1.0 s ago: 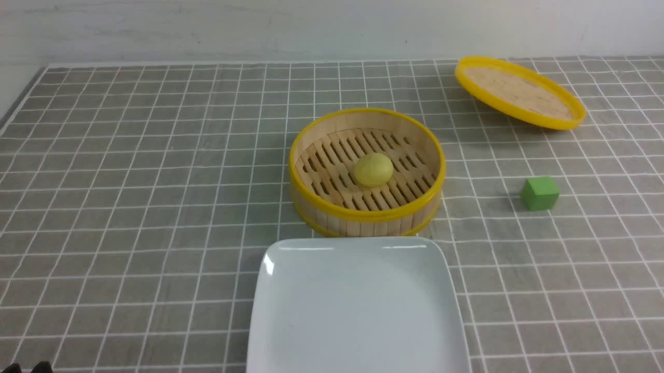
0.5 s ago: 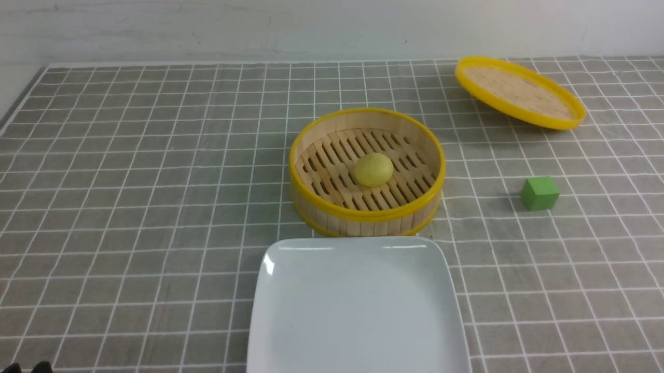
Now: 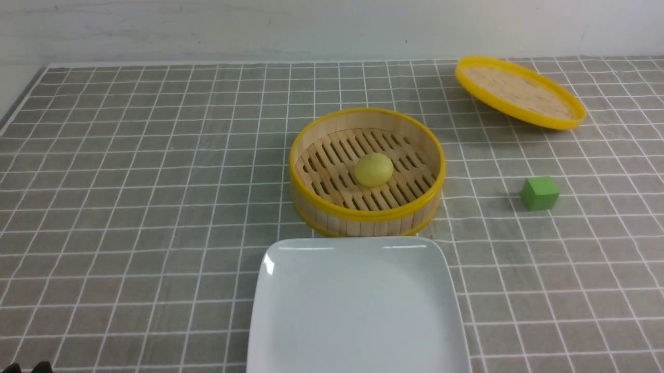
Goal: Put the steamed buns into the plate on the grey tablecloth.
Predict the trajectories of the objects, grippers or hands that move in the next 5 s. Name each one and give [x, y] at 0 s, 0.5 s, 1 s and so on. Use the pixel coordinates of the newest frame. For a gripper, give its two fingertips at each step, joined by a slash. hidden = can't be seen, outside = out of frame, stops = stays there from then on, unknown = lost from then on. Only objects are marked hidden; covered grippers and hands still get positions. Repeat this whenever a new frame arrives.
yellow steamed bun: [374, 170] [374, 170] [374, 170] [374, 170] [374, 170] [374, 170] [407, 150] [395, 260] [388, 318] stops
robot's right gripper: outside outside outside [555, 249]/[558, 249] [434, 189]/[460, 180] [368, 168]/[389, 157] [402, 148]/[403, 148] [390, 299]/[397, 295] [400, 276]/[425, 260] [631, 186]/[631, 186] [549, 218]/[550, 218]

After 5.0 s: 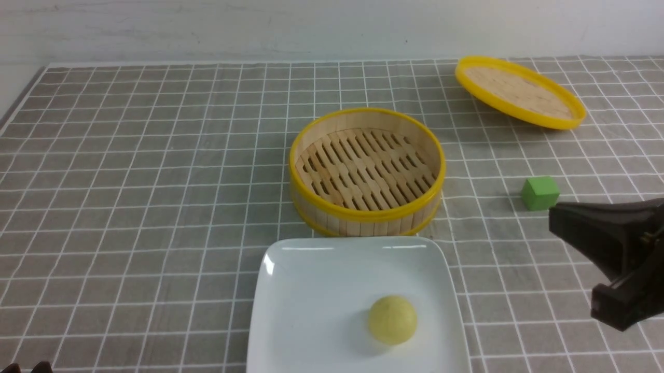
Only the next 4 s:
robot's right gripper: [549, 218]/[550, 218] [549, 219]/[550, 219] [651, 247]/[652, 246] outside outside stops

